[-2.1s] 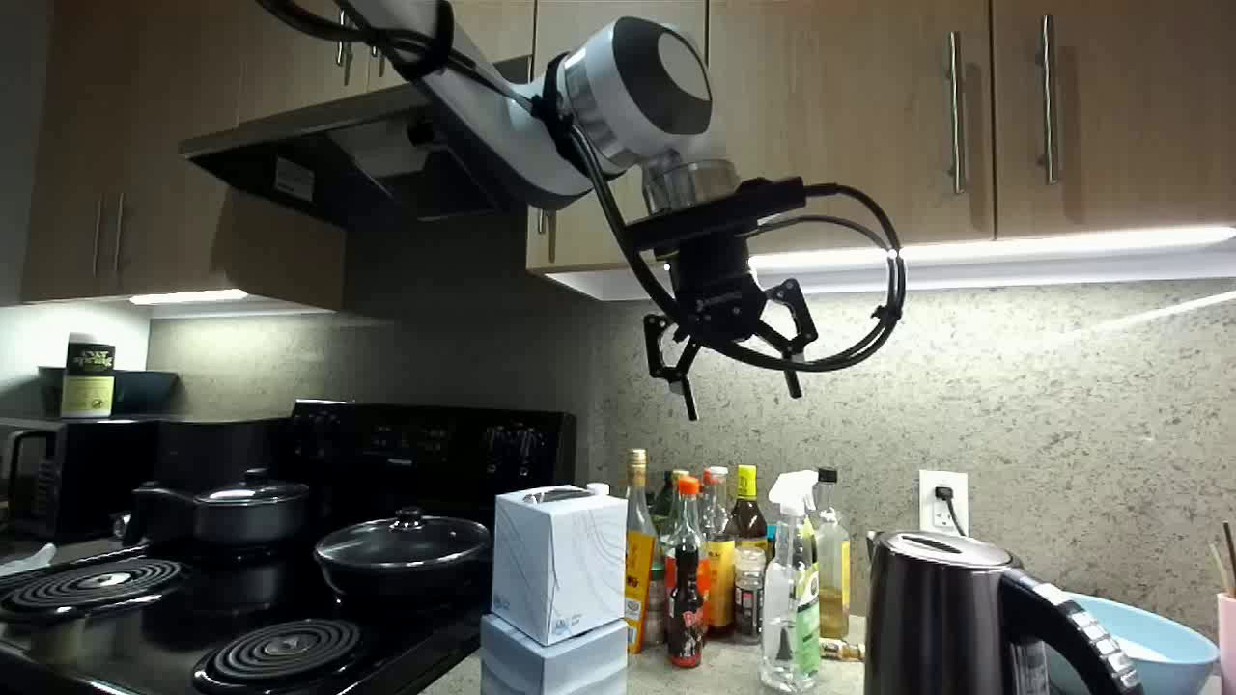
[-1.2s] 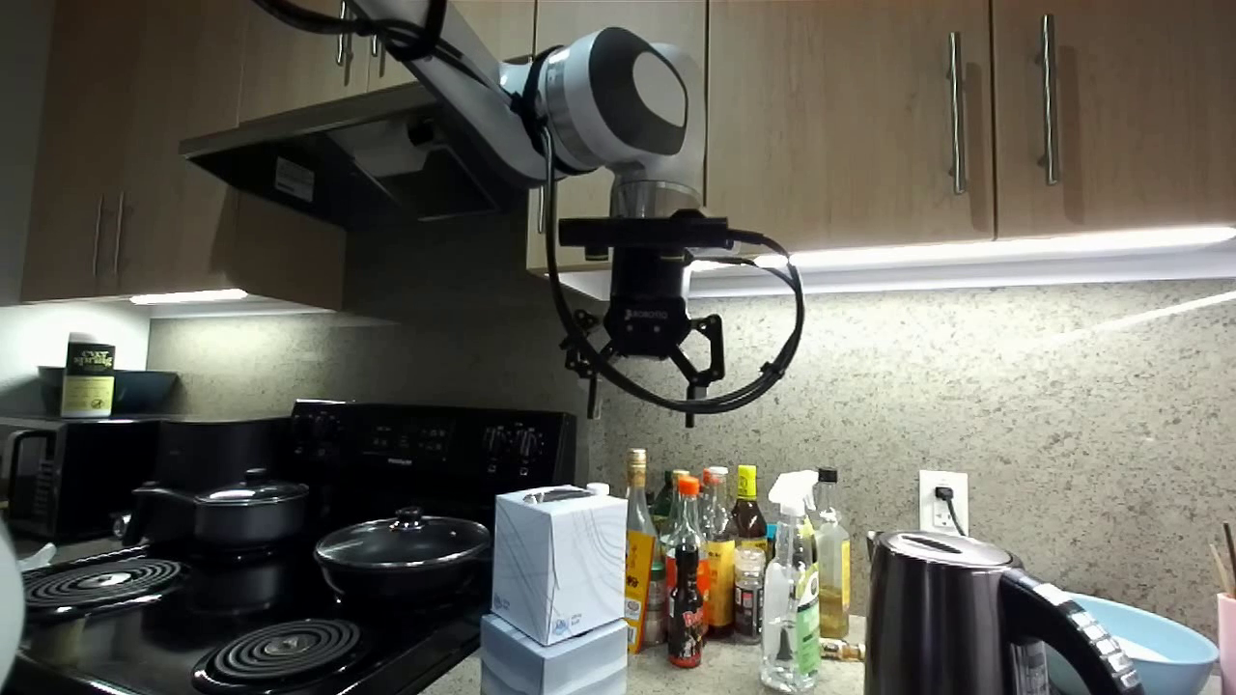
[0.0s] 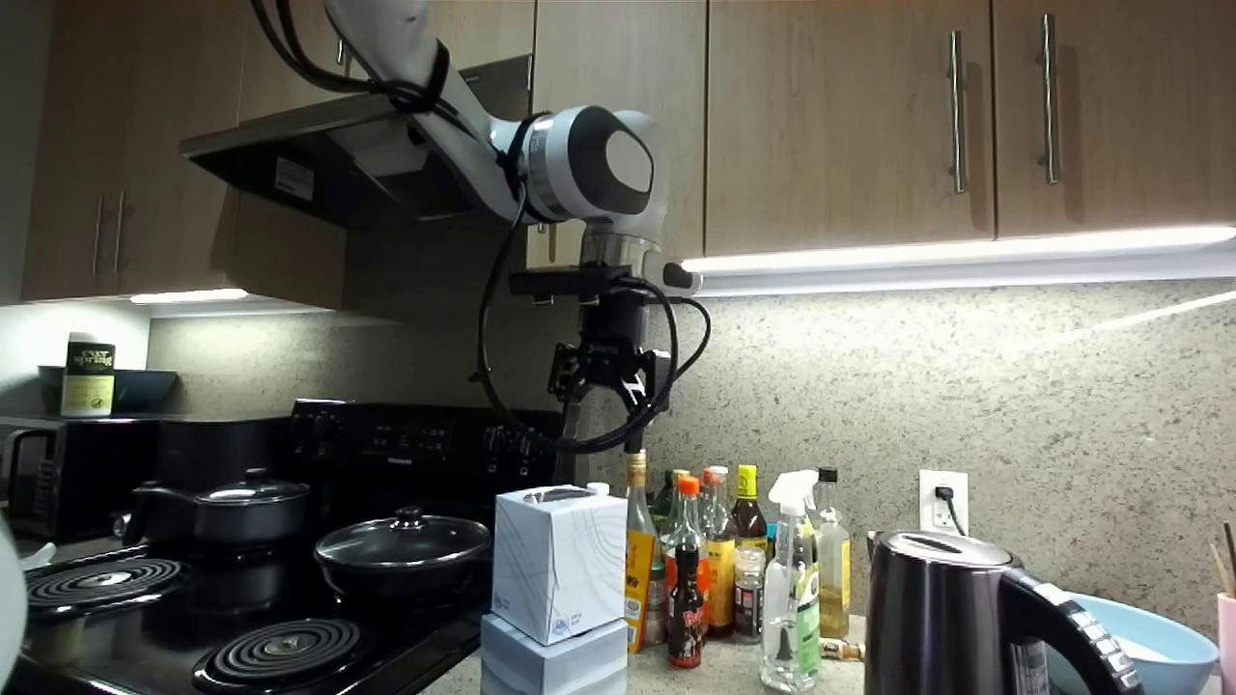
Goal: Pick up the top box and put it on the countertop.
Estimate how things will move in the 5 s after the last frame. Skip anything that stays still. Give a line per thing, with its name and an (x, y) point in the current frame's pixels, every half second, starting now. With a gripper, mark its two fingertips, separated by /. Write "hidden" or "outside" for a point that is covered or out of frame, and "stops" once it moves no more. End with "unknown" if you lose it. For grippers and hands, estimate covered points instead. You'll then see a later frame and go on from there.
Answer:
white tissue box: (560, 562) (560, 562) (560, 562) (560, 562) (563, 563) (571, 562) (648, 570) (687, 607) (678, 660) (694, 689) (709, 693)
gripper: (629, 453)/(571, 438) (628, 459)/(577, 444) (628, 496)/(578, 479) (618, 516)/(574, 501) (604, 513)/(584, 507) (597, 510)/(593, 509) (677, 506)/(673, 505) (756, 537)/(751, 536) (731, 595)/(726, 594) (738, 625)/(733, 623) (757, 658)/(750, 657)

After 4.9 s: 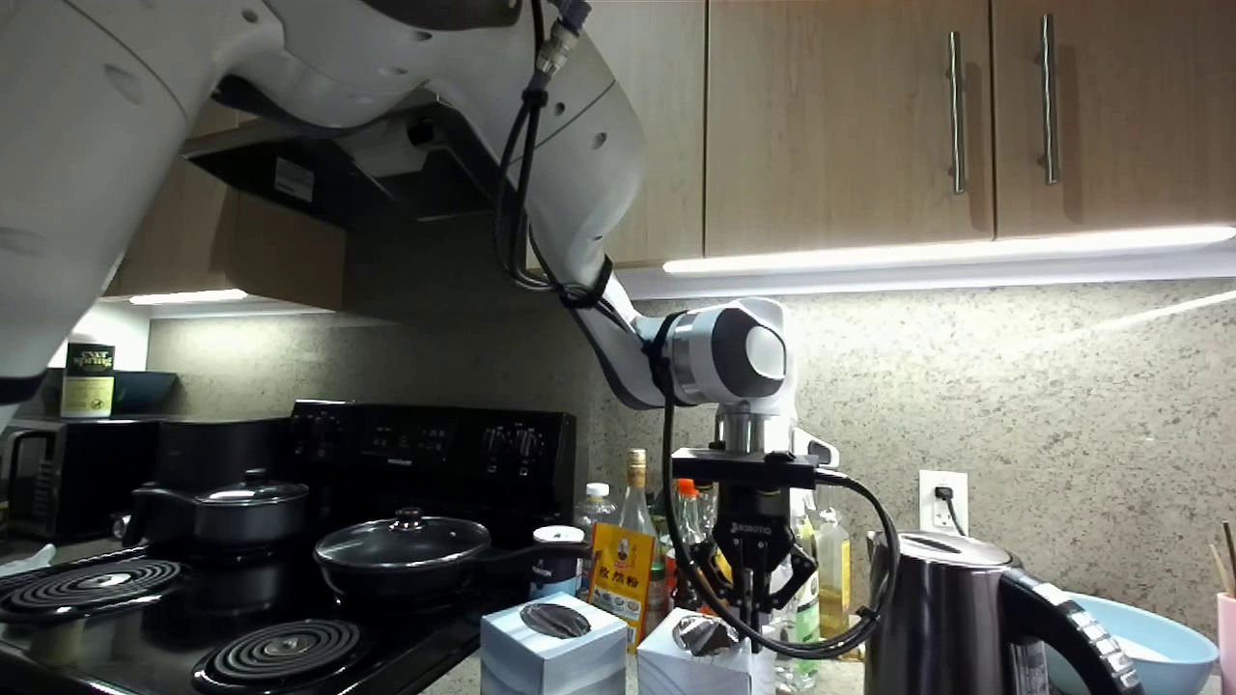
light blue tissue box: (554, 691) (554, 691) (554, 691) (554, 691) (554, 691) (554, 691) (554, 691) (554, 691) (558, 690) (570, 681) (576, 678)
gripper: (750, 651)/(746, 650) (782, 662)/(744, 653) (803, 602)/(729, 589) (747, 509)/(672, 502) (739, 508)/(664, 500) (655, 591)/(590, 562) (586, 633)/(526, 602) (578, 650)/(536, 627) (597, 652)/(566, 634) (613, 642)/(596, 634) (623, 638)/(614, 634)

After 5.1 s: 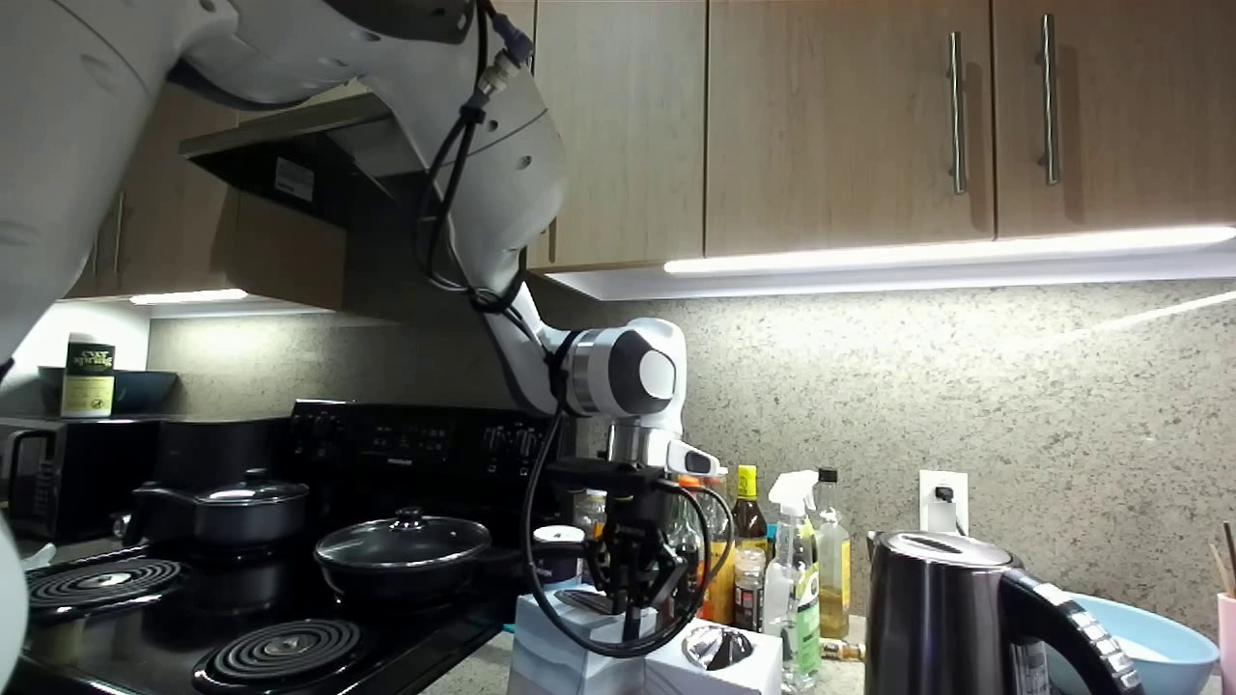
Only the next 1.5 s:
gripper: (627, 639)/(618, 636) (628, 639)/(617, 636) (639, 641)/(606, 633) (657, 634)/(593, 620)

